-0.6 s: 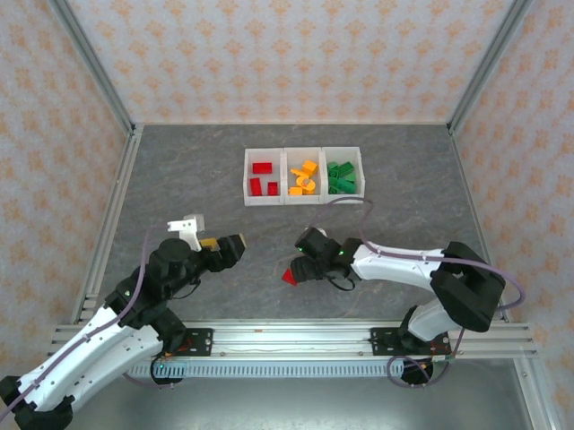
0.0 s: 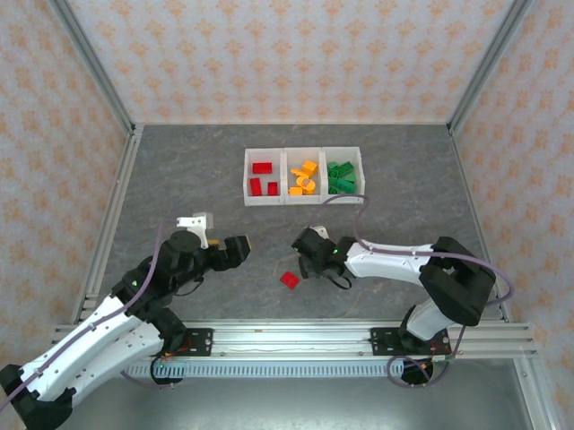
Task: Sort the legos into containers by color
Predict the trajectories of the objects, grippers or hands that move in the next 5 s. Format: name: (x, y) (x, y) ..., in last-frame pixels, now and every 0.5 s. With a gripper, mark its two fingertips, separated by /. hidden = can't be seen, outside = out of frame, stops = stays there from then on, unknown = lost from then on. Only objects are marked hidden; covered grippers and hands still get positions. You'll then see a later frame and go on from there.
robot's left gripper: (219, 242)/(246, 239) (213, 238)/(242, 237) (182, 235)/(207, 225) (193, 248)/(215, 235) (222, 271)/(244, 259) (264, 274)/(289, 265) (295, 275)/(322, 267) (287, 268)/(317, 261) (276, 290)/(306, 282) (277, 291)/(303, 287) (301, 262)/(323, 259)
robot's right gripper: (308, 265)/(324, 261) (304, 250)/(316, 247) (273, 177)/(285, 175) (252, 161)/(270, 157) (269, 174)/(297, 168) (316, 209)/(347, 206) (330, 216)/(361, 216) (333, 219)/(364, 219) stops

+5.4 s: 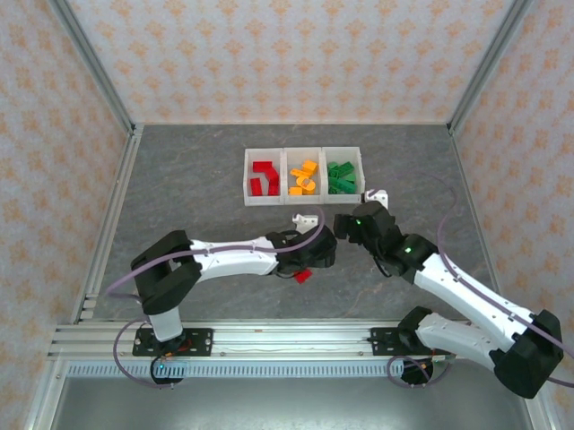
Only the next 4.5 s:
red square lego brick: (302, 274) hidden hidden hidden hidden (265, 177) stops
robot's left gripper: (301, 249)/(327, 250) (287, 250)/(312, 262) (291, 266)/(308, 279) (295, 267)/(300, 271) (254, 183)/(261, 183) (250, 170)/(269, 169) (210, 157)/(244, 149) (170, 215)/(203, 205) (137, 222)/(170, 207) (161, 215)/(193, 209)
robot's right gripper: (343, 218)/(374, 219) (345, 216)/(377, 217) (344, 217)/(376, 218) (344, 217)/(376, 218) (349, 211)/(382, 214) (355, 214)/(390, 217) (360, 210)/(394, 215) (395, 204)/(427, 217) (395, 206)/(426, 217) (393, 195)/(424, 204)

